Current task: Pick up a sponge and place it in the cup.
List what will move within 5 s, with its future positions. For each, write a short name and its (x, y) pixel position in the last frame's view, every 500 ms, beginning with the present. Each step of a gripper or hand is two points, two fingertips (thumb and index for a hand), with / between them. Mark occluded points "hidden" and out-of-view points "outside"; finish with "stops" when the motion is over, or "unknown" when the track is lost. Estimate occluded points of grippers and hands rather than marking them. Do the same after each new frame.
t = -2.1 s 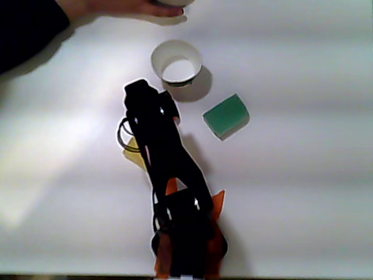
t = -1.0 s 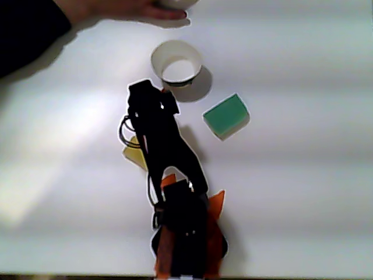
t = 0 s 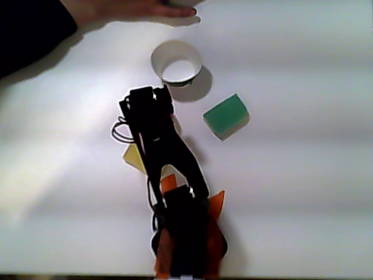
red sponge: hidden (174, 70) (184, 49) (179, 42) (181, 48) hidden (175, 67) stops
robot gripper: (147, 123)/(162, 97) (162, 85)/(178, 71) (173, 56)/(190, 46) (167, 49)/(186, 39) (168, 56)/(190, 46) (170, 73)/(195, 64) (177, 109)/(198, 106) (183, 141)/(196, 140) (185, 153)/(195, 153) (187, 160)/(196, 159) (188, 162)/(197, 163)
hand on the right: (194, 12)/(175, 1) (194, 11)/(175, 1) (193, 11)/(174, 1) (192, 11)/(174, 1) (182, 17)/(176, 2) (169, 22)/(177, 3) (173, 17)/(171, 2) (175, 14)/(173, 1) (177, 21)/(186, 2) (180, 19)/(186, 1) (180, 19)/(185, 2)

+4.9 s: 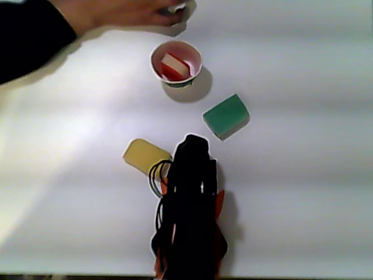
white paper cup: (177, 64) (177, 64) (177, 64) (177, 64) (177, 64) (177, 64) (177, 64) hidden hidden (173, 83) (173, 83)
hand on the left: outside outside outside outside outside outside (138, 58)/(157, 60) (167, 66)/(185, 68) (165, 75)/(185, 78) stops
hand on the right: (181, 17)/(184, 1) (177, 26)/(189, 4) (173, 22)/(187, 2) (168, 25)/(185, 4) (178, 25)/(189, 4) (188, 23)/(199, 3) (208, 17)/(208, 1) (229, 11)/(210, 1) (229, 12)/(210, 1) (228, 12)/(210, 1) (229, 15)/(210, 1)

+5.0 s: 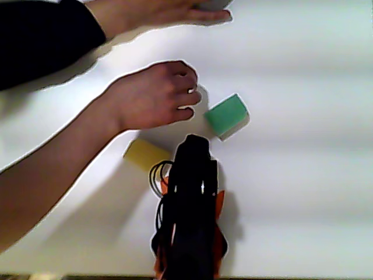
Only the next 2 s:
red sponge: hidden (167, 74) (129, 103) (120, 107) (96, 115)
yellow sponge: (147, 159) (147, 159) (147, 153) (141, 129) (123, 118)
hand on the left: (166, 76)/(185, 79) (152, 72)/(176, 79) (114, 103)/(130, 110) (108, 103)/(135, 115) (89, 108)/(107, 108)

